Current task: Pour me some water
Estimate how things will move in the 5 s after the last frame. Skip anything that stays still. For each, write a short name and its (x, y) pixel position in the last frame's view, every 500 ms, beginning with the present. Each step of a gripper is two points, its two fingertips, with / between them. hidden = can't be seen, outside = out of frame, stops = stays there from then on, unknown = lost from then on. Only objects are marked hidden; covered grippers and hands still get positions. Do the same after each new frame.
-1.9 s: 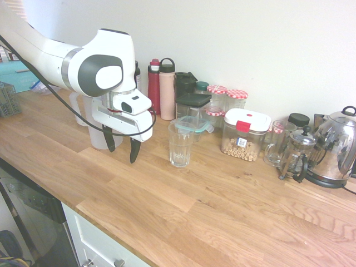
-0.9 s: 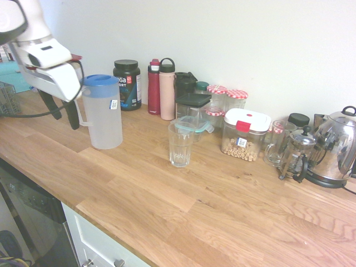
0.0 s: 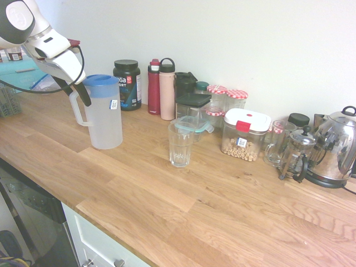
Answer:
translucent pitcher with blue lid: (102, 112) (102, 112) (103, 112) (100, 113) (89, 111) (106, 128) (149, 145) (186, 141) (203, 141) (210, 151) (214, 151)
gripper: (88, 102)/(74, 96) (87, 101)/(76, 96) (85, 102)/(80, 99) (85, 103)/(83, 103) (70, 94)/(68, 93) (99, 111)/(96, 111) (175, 133)/(171, 133) (207, 119)/(204, 119) (216, 109)/(213, 110) (215, 113)/(212, 115) (218, 115)/(216, 116)

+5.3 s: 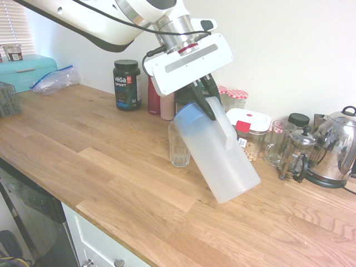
translucent pitcher with blue lid: (216, 150) (216, 142) (212, 139) (204, 130) (190, 118) (163, 121) (118, 113) (87, 98) (95, 99) (99, 104) (101, 107)
gripper: (216, 111)/(213, 113) (213, 104)/(210, 106) (210, 104)/(207, 105) (213, 97)/(210, 99) (212, 99)/(208, 100) (177, 114)/(174, 114) (113, 101)/(109, 100) (64, 82)/(61, 82) (83, 88)/(82, 87) (86, 94)/(85, 94) (89, 96)/(88, 96)

